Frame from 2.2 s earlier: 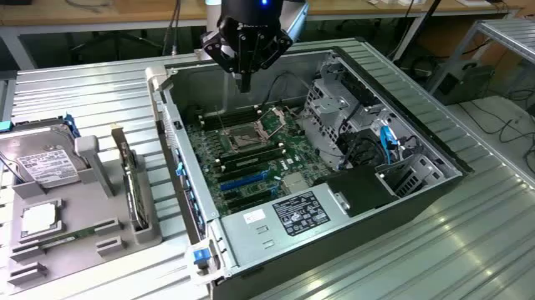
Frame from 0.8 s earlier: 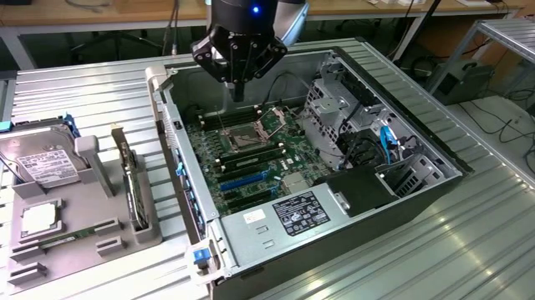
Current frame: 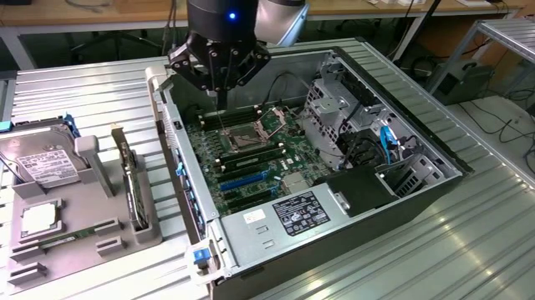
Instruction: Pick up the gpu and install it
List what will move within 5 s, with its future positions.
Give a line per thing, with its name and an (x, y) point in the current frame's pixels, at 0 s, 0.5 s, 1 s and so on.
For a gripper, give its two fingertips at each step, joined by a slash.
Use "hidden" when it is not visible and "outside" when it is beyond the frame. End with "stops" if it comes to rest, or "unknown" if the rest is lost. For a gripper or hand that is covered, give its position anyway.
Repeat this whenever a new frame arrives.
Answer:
gripper: (223, 107)/(222, 107) (209, 112)/(208, 112) (192, 117)/(192, 117) (174, 122)/(174, 122) (155, 128)/(154, 128) (136, 136)/(136, 136) (119, 146)/(118, 146) (119, 146)/(118, 147) (119, 146)/(118, 147) (119, 146)/(118, 147) (127, 145)/(110, 148)

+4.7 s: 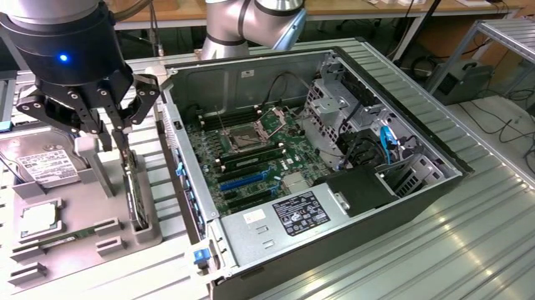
gripper: (120, 146)/(117, 147) (131, 144)/(106, 148) (131, 148)/(104, 153) (130, 155)/(103, 160) (131, 158)/(105, 163) (132, 162)/(107, 167) (134, 165)/(109, 170) (135, 168)/(111, 173) (136, 172)/(113, 176) (138, 175)/(114, 179) (139, 178)/(116, 183)

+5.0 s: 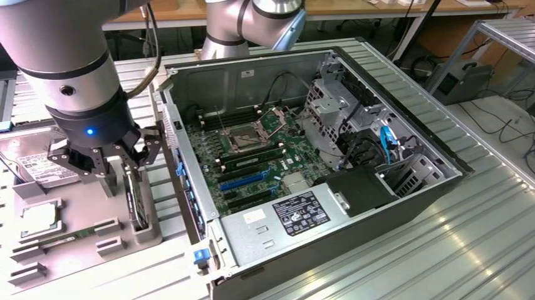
gripper: (139, 178)/(116, 183) (140, 180)/(117, 185) (140, 182)/(118, 187) (140, 183)/(118, 188) (139, 184)/(118, 188) (140, 184)/(119, 189) (140, 185)/(120, 190) (141, 187)/(121, 192) (141, 187)/(121, 192) stops

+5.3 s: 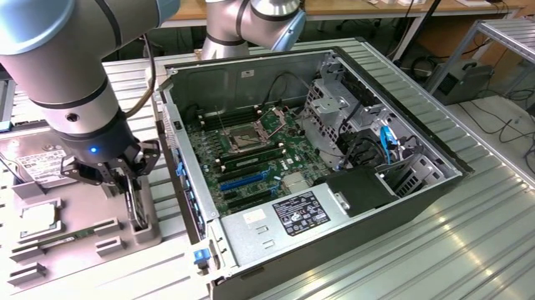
graphics card: (130, 182) (129, 182) (128, 181) (127, 179) (125, 174) (122, 169) (119, 161) (122, 152) (129, 142) (135, 131) (142, 121)
gripper: (137, 188)/(125, 191) (134, 187)/(122, 190) (135, 187)/(123, 189) (135, 184)/(123, 186) (134, 179)/(122, 182) (132, 172)/(119, 175) (128, 163)/(115, 165) (126, 153)/(112, 156) (127, 143)/(112, 145) (131, 130)/(116, 132) (140, 117)/(125, 119)

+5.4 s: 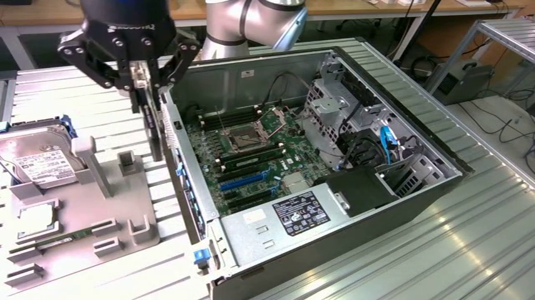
graphics card: (147, 112) (169, 108) (205, 103) (230, 101) (243, 101) (259, 104) (272, 106) (275, 107) stops
gripper: (153, 109)/(137, 111) (172, 105)/(157, 107) (199, 100)/(185, 102) (227, 100)/(214, 101) (243, 101)/(231, 103) (257, 103)/(246, 105) (272, 106)/(262, 108) (282, 110)/(272, 111) stops

